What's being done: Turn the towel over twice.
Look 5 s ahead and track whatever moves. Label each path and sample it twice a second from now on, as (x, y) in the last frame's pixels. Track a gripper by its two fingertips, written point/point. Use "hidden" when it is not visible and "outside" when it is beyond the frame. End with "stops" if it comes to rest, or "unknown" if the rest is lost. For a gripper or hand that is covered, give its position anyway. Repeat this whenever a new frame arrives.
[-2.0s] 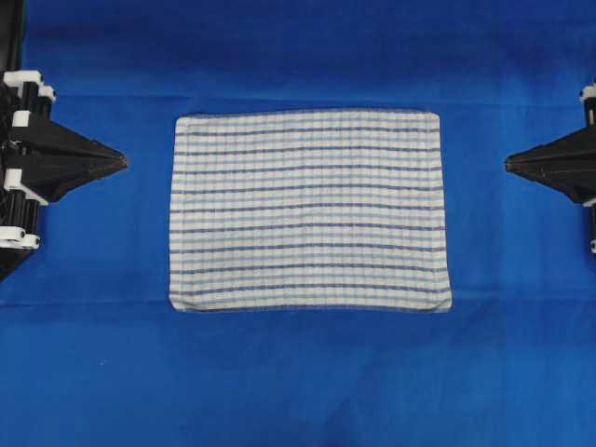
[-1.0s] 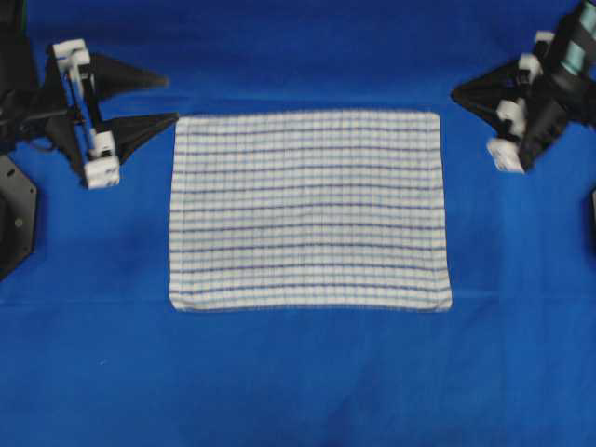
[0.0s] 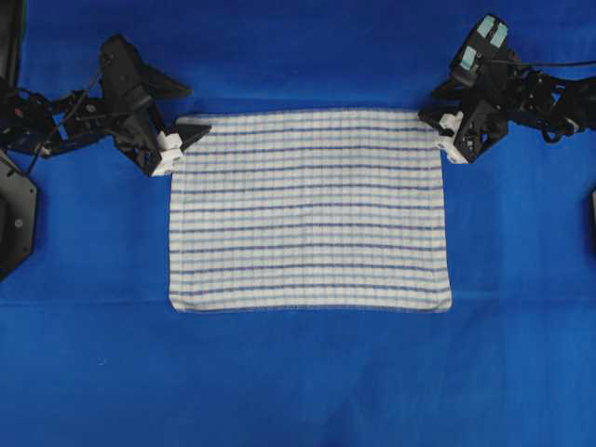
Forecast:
blue-striped white towel: (308, 210) (308, 210) (309, 196) (314, 111) (328, 57) (331, 41) (331, 82) (325, 157) (319, 205) (320, 210) (320, 214)
robot's left gripper: (190, 91)/(211, 131) (196, 116)/(197, 119) (194, 92)/(196, 96) (182, 4)/(184, 8) outside outside (183, 64)/(185, 69) (187, 201)/(187, 205) (188, 289)/(188, 293) (193, 296)/(192, 301) (195, 265)/(187, 322)
robot's right gripper: (419, 128)/(441, 92) (426, 117)/(434, 104) (430, 95)/(439, 82) (463, 21)/(474, 7) outside outside (496, 83)/(504, 67) (473, 218)/(477, 203) (455, 301)/(458, 286) (452, 306)/(455, 290) (450, 322)/(457, 270)

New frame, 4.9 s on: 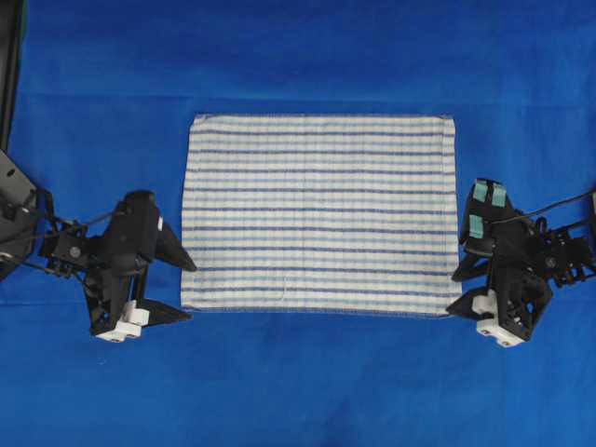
blue-striped white towel: (320, 214) (320, 214) (320, 214) (320, 214) (320, 214) (320, 214) (320, 214) (321, 213) (321, 210) (326, 128) (329, 48)
robot's left gripper: (195, 271)/(187, 324) (188, 215)/(176, 276) (128, 166)/(119, 231) (118, 164)/(109, 229) (148, 112)/(156, 170) (192, 94)/(210, 141) (199, 97)/(218, 137) (206, 117)/(211, 127) (205, 124)/(207, 129) (204, 47)/(207, 53) outside
robot's right gripper: (450, 322)/(458, 274) (459, 244)/(460, 183) (513, 182)/(518, 115) (513, 186)/(516, 122) (491, 154)/(505, 99) (455, 129)/(480, 87) (434, 137)/(458, 99) (446, 131)/(454, 118) (445, 126)/(453, 113) (473, 35)/(486, 21) outside

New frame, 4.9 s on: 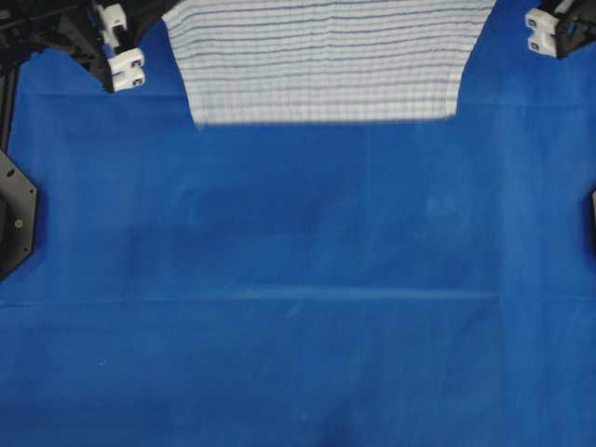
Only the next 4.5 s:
blue-striped white towel: (328, 49) (333, 41) (335, 110) (327, 154) (319, 198) (318, 210) stops
robot's left gripper: outside outside (197, 102)/(199, 110) (191, 250)/(190, 257) (192, 299)/(191, 305) (197, 282)/(192, 307) (214, 249)/(202, 307) (200, 166)/(192, 233) (157, 116)/(159, 183) (153, 114)/(155, 181)
robot's right gripper: outside outside (485, 117)/(496, 102) (462, 257)/(473, 243) (456, 295)/(468, 281) (449, 297)/(466, 275) (429, 277)/(455, 223) (480, 184)/(505, 118) (520, 158)/(543, 98) (520, 161)/(542, 101)

